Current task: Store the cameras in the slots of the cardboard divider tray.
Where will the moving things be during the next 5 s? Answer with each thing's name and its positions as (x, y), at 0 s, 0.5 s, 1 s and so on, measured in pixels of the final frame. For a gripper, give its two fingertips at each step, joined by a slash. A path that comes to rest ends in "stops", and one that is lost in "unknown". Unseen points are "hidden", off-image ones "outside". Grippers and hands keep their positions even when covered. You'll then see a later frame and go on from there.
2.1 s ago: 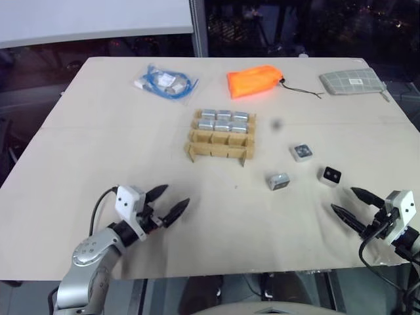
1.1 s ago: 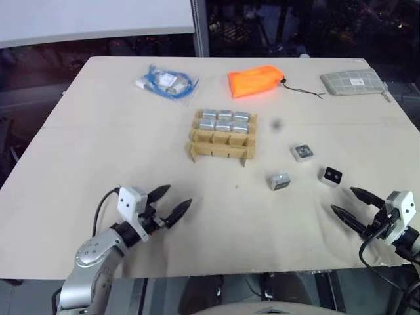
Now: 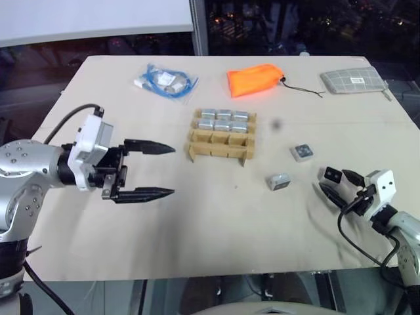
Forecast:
small silver camera: (331, 177) (327, 174) (324, 173) (300, 167) (243, 155) (222, 167) (222, 166) (222, 162) (222, 155) (221, 155) (219, 149)
left gripper: (176, 150)/(175, 191) (179, 148)/(177, 191) (179, 151)/(178, 193) (188, 153)/(189, 184) (213, 156)/(218, 161) (224, 159)/(226, 156) (221, 161)/(223, 158) (218, 159)/(221, 156) (216, 156)/(220, 152) (216, 156)/(220, 153) (216, 148)/(220, 148)
right gripper: (342, 170)/(319, 183) (336, 169)/(318, 181) (332, 171)/(320, 180) (308, 163)/(299, 176) (250, 145)/(244, 169) (227, 155)/(224, 179) (227, 154)/(224, 179) (227, 149)/(223, 174) (228, 143)/(224, 167) (229, 142)/(223, 169) (244, 138)/(235, 175)

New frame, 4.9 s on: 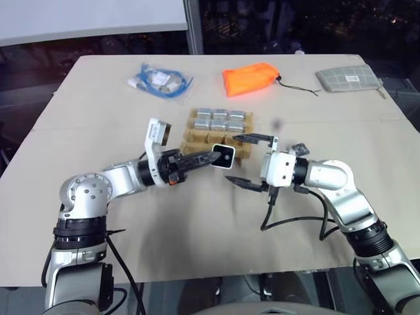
small silver camera: (222, 156) (207, 129) (204, 130) (203, 133) (204, 135) (204, 136) (202, 136) stops
left gripper: (218, 157)/(221, 154) (208, 123)/(215, 132) (204, 123)/(212, 136) (204, 126)/(209, 139) (205, 126)/(209, 140) (209, 112)/(208, 136) (209, 92)/(210, 120) (180, 136)/(178, 167) (180, 152)/(181, 185) stops
right gripper: (232, 137)/(224, 176) (279, 139)/(267, 171) (282, 136)/(268, 166) (285, 131)/(269, 161) (283, 129)/(267, 161) (285, 133)/(268, 164) (289, 147)/(274, 176) (298, 165)/(285, 192) (291, 163)/(289, 192) (278, 161)/(280, 189) (276, 169)/(274, 185)

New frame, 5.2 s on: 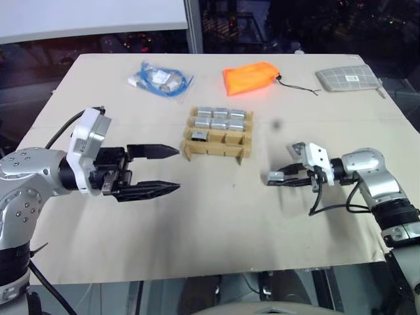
small silver camera: (275, 178) (263, 172) (248, 164) (234, 152) (223, 133) (215, 136) stops
small silver camera: (298, 150) hidden hidden hidden (297, 151) hidden hidden hidden (296, 150) (296, 150) (291, 145)
left gripper: (180, 152)/(180, 186) (192, 152)/(193, 183) (208, 151)/(210, 180) (214, 152)/(217, 178) (174, 151)/(181, 177) (140, 140)/(153, 168) (128, 136)/(144, 165) (148, 133)/(161, 163) (170, 131)/(179, 161) (174, 133)/(181, 163) (178, 131)/(185, 160)
right gripper: (276, 172)/(272, 184) (265, 165)/(260, 178) (252, 157)/(246, 171) (239, 145)/(232, 159) (227, 126)/(218, 138) (219, 129)/(211, 141) (217, 127)/(213, 145) (258, 121)/(249, 138) (301, 126)/(286, 138) (304, 142)/(288, 153) (298, 141)/(283, 152)

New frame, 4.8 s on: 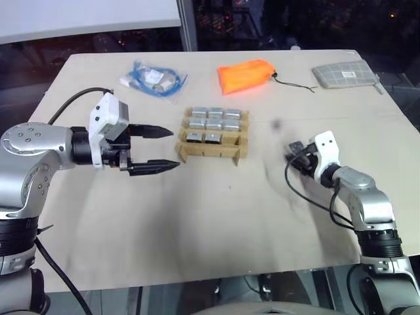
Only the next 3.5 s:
small silver camera: (194, 138) (197, 138) hidden hidden hidden (201, 136) stops
small silver camera: (213, 138) (215, 138) hidden hidden hidden (220, 137) stops
small silver camera: (296, 150) (274, 139) (227, 134) (224, 136) (230, 131) (236, 128) (240, 134) (240, 138)
left gripper: (174, 134)/(180, 163) (190, 128)/(197, 152) (222, 131)/(229, 136) (225, 132)/(231, 134) (229, 126)/(236, 131) (237, 120)/(242, 134) (241, 127)/(247, 140) (240, 122)/(239, 153)
right gripper: (303, 145)/(287, 156) (281, 133)/(266, 147) (229, 121)/(221, 146) (226, 123)/(218, 148) (255, 120)/(239, 154) (298, 149)/(282, 175) (299, 145)/(279, 171) (301, 141)/(280, 166)

